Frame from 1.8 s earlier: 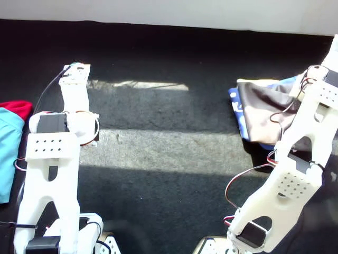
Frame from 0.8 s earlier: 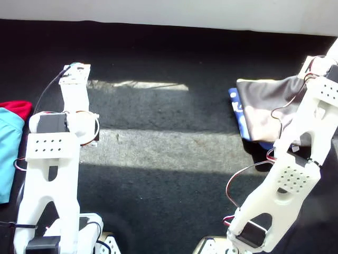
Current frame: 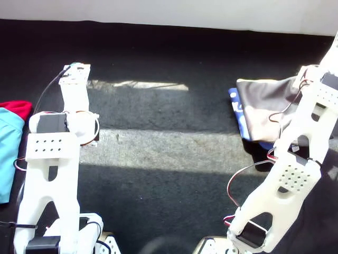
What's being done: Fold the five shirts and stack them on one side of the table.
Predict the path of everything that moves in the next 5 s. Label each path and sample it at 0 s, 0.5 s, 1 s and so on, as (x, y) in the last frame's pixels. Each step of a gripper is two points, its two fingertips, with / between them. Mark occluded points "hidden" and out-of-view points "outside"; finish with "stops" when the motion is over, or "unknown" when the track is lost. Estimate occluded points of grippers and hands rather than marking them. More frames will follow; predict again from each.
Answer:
light blue shirt: (6, 148) (6, 148) (6, 148) (6, 148) (6, 148) (6, 148) (6, 148) (6, 147) (4, 137) (15, 106) (80, 123)
left gripper: (87, 139)/(80, 139) (87, 140)/(81, 140) (76, 139)/(69, 139) (58, 137)/(51, 138) outside outside outside outside outside (18, 87)/(13, 90) (77, 84)/(71, 83)
right gripper: (297, 96)/(308, 99) (310, 92)/(324, 96) (312, 85)/(328, 90) (288, 76)/(308, 80) (247, 92)/(270, 94) (227, 128)/(249, 127) (226, 138)/(248, 136) (226, 138)/(248, 136) (226, 138)/(248, 136) (224, 143)/(245, 141) (223, 145)/(243, 142)

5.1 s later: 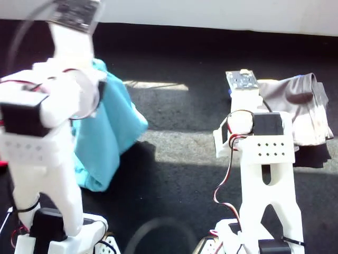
light blue shirt: (95, 130) (107, 155) (107, 155) (107, 155) (109, 155) (112, 154) (112, 153) (114, 154) (117, 155) (117, 155) (123, 151)
left gripper: (92, 83)/(86, 81) (109, 105)/(83, 102) (68, 135)/(48, 138) (27, 165)/(14, 173) outside outside outside outside (22, 176)/(10, 185) outside outside
right gripper: (222, 144)/(243, 142) (222, 141)/(243, 139) (175, 144)/(193, 138) (128, 147)/(143, 136) (134, 141)/(143, 133) (164, 123)/(171, 119) (174, 113)/(187, 107) (174, 112)/(190, 106) (155, 121)/(170, 113) (112, 141)/(121, 134) (133, 124)/(139, 120)

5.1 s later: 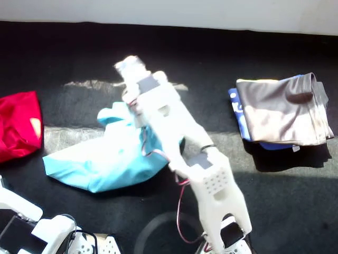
light blue shirt: (125, 150) (145, 132) (146, 133) (146, 133) (146, 133) (147, 132) (147, 127) (147, 126) (146, 126) (145, 128) (156, 109)
left gripper: outside (34, 165)/(16, 174) (19, 164)/(4, 174) outside outside outside outside outside outside outside outside
right gripper: (139, 119)/(146, 115) (181, 94)/(189, 92) (164, 94)/(179, 88) (102, 134)/(117, 122) (69, 161)/(79, 148) (84, 152)/(89, 147) (107, 117)/(113, 112) (111, 107)/(121, 101) (107, 116)/(118, 108) (108, 110)/(114, 105) (133, 58)/(139, 55)

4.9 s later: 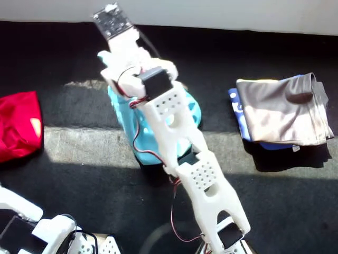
light blue shirt: (151, 113) (175, 93) (197, 96) (199, 96) (198, 93) (181, 80) (161, 80) (161, 93) (163, 126) (148, 147) (149, 154)
left gripper: outside (66, 141)/(46, 143) (116, 118)/(100, 116) (143, 118)/(124, 111) (147, 108)/(136, 103) (117, 79)/(111, 78) (81, 72)/(75, 72) (74, 88)/(68, 88) (65, 93)/(60, 94) (76, 101)/(70, 101) (111, 109)/(105, 107)
right gripper: (115, 67)/(120, 63) (206, 25)/(213, 23) (257, 31)/(264, 30) (257, 31)/(264, 30) (257, 31)/(264, 30) (248, 18)/(256, 17) (229, 16)/(236, 14) (238, 21)/(248, 18) (234, 77)/(243, 73) (220, 130)/(227, 127) (223, 141)/(230, 139)

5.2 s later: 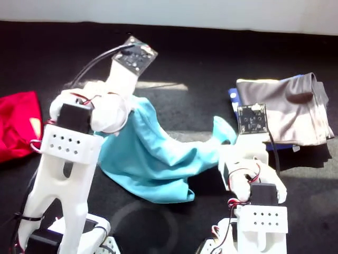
light blue shirt: (151, 156) (157, 157) (160, 156) (160, 156) (160, 156) (159, 154) (159, 152) (160, 148) (169, 137) (189, 140) (200, 155)
left gripper: (127, 112)/(121, 109) (153, 137)/(142, 131) (136, 135)/(119, 129) (79, 128)/(56, 129) (44, 133)/(18, 139) (39, 137)/(13, 144) (40, 140)/(15, 147) (46, 141)/(21, 147) (71, 135)/(44, 135) (95, 119)/(68, 114) (138, 122)/(112, 114)
right gripper: (226, 142)/(233, 140) (232, 138)/(246, 136) (227, 124)/(248, 121) (170, 106)/(191, 99) (118, 115)/(135, 104) (111, 117)/(125, 106) (118, 102)/(128, 95) (133, 82)/(139, 78) (177, 57)/(184, 54) (234, 85)/(241, 82) (275, 132)/(282, 132)

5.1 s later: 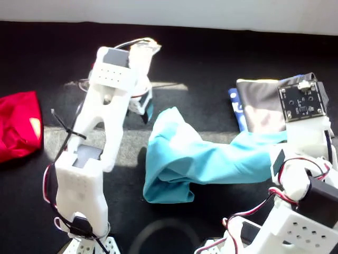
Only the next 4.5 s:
light blue shirt: (203, 158) (201, 162) (201, 162) (202, 162) (201, 154) (193, 127) (177, 96) (163, 102) (158, 137) (153, 153)
left gripper: (146, 122)/(121, 114) (176, 126)/(157, 117) (176, 124)/(160, 116) (174, 122)/(162, 117) (164, 109)/(159, 107) (135, 82)/(129, 81) (91, 60)/(85, 60) (74, 79)/(68, 79) (78, 137)/(72, 135) (78, 161)/(72, 159)
right gripper: (283, 141)/(290, 142) (277, 154)/(284, 156) (277, 154)/(284, 156) (277, 155)/(284, 156) (277, 143)/(284, 144) (277, 95)/(284, 95) (270, 33)/(278, 32) (249, 34)/(257, 33) (225, 84)/(232, 81) (214, 104)/(221, 101)

